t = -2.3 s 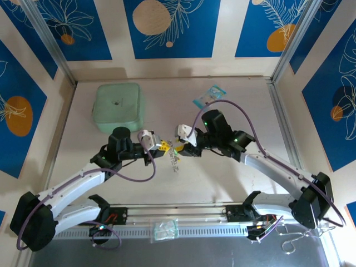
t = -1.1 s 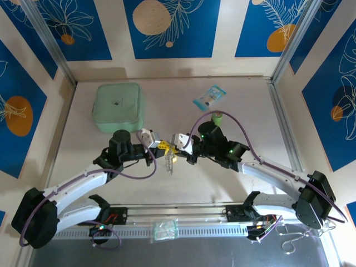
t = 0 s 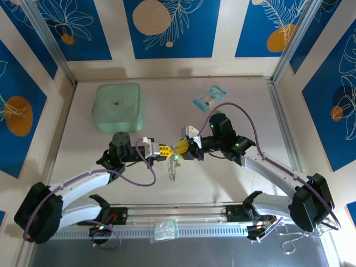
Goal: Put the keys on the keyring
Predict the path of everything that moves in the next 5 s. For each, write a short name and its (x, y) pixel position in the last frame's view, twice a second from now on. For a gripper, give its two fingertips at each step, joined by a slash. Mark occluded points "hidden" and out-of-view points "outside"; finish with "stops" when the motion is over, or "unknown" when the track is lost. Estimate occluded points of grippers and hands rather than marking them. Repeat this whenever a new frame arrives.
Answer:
large metal keyring with small rings: (172, 164) (175, 162) (174, 164) (176, 164) (174, 162) (170, 161) (168, 159) (171, 157) (172, 157) (171, 158) (173, 154)
green-capped key: (176, 157) (177, 154) (176, 154) (173, 154) (172, 153) (174, 151) (174, 148) stops
robot's left gripper: (173, 152)/(173, 152) (173, 152)/(173, 152) (170, 149)/(171, 154) (169, 154)/(169, 154) (169, 151)/(169, 151) (169, 149)/(169, 149) (170, 148)/(170, 148) (170, 147)/(170, 147) (170, 147)/(170, 147) (170, 146)/(170, 146) (172, 142)/(172, 142)
robot's right gripper: (176, 153)/(176, 148) (175, 152)/(175, 151) (174, 152)/(174, 152) (172, 154)/(172, 154) (178, 151)/(179, 144) (175, 151)/(176, 144) (174, 151)/(174, 144) (175, 148)/(175, 146) (175, 148)/(175, 144) (175, 148)/(175, 147) (184, 150)/(185, 145)

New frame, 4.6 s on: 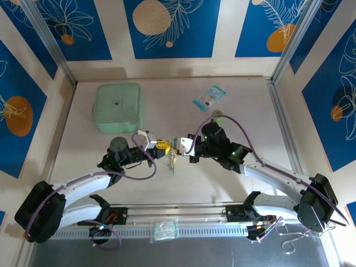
green-capped key: (172, 144) (175, 146) (177, 150) (177, 150) (177, 149) (177, 150) (177, 151) (177, 152) (177, 154) (177, 150) (176, 148)
robot's left gripper: (170, 146)/(170, 146) (172, 142)/(172, 142) (174, 145)/(174, 145) (174, 146)/(174, 146) (173, 142)/(174, 148) (171, 147)/(173, 153) (173, 148)/(174, 153) (174, 148)/(175, 153) (174, 149)/(174, 149) stops
robot's right gripper: (175, 148)/(175, 148) (186, 148)/(187, 143) (181, 147)/(181, 141) (176, 149)/(176, 145) (176, 146)/(176, 146) (177, 147)/(177, 147) (177, 148)/(177, 148) (177, 150)/(177, 149) (179, 152)/(179, 144) (180, 153)/(181, 146) (179, 149)/(179, 148)

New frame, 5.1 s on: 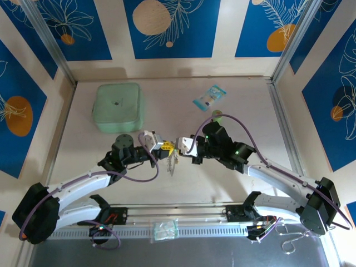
large metal keyring with small rings: (171, 160) (178, 156) (175, 160) (174, 163) (175, 163) (175, 163) (178, 161) (178, 160) (175, 161) (172, 162) (163, 164)
green-capped key: (176, 147) (179, 150) (179, 154) (180, 153) (180, 156) (180, 157) (179, 154) (177, 153) (173, 153) (169, 152) (168, 154)
yellow-capped key: (176, 160) (178, 157) (180, 160) (180, 160) (180, 165) (179, 163) (180, 162) (179, 160) (174, 160) (170, 159) (167, 161)
robot's left gripper: (174, 147)/(174, 147) (174, 146)/(174, 146) (176, 149)/(176, 149) (177, 149)/(177, 150) (178, 151)/(178, 151) (177, 151)/(177, 151) (177, 148)/(177, 148) (177, 147)/(177, 147) (178, 148)/(178, 148) (169, 147)/(169, 147) (139, 150)/(139, 150)
robot's right gripper: (178, 150)/(178, 150) (183, 148)/(184, 143) (180, 152)/(180, 147) (179, 149)/(179, 149) (178, 150)/(178, 150) (182, 154)/(182, 149) (180, 153)/(181, 147) (180, 152)/(180, 146) (186, 149)/(187, 142) (194, 142)/(198, 135) (196, 142)/(199, 135)

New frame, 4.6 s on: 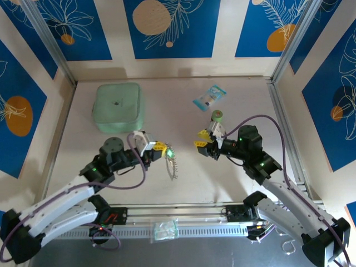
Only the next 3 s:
large metal keyring with small rings: (171, 162) (162, 164) (153, 167) stops
yellow-capped key: (170, 159) (166, 161) (162, 164) stops
robot's left gripper: (166, 147)/(166, 147) (138, 151)/(138, 151) (157, 150)/(157, 150) (165, 144)/(172, 150) (106, 131)/(128, 131) (99, 135)/(119, 135) (104, 128)/(123, 128)
robot's right gripper: (194, 142)/(198, 135) (196, 142)/(200, 135) (201, 144)/(205, 137) (206, 144)/(211, 138) (240, 133)/(251, 135) (231, 130)/(243, 130) (230, 124)/(241, 124)

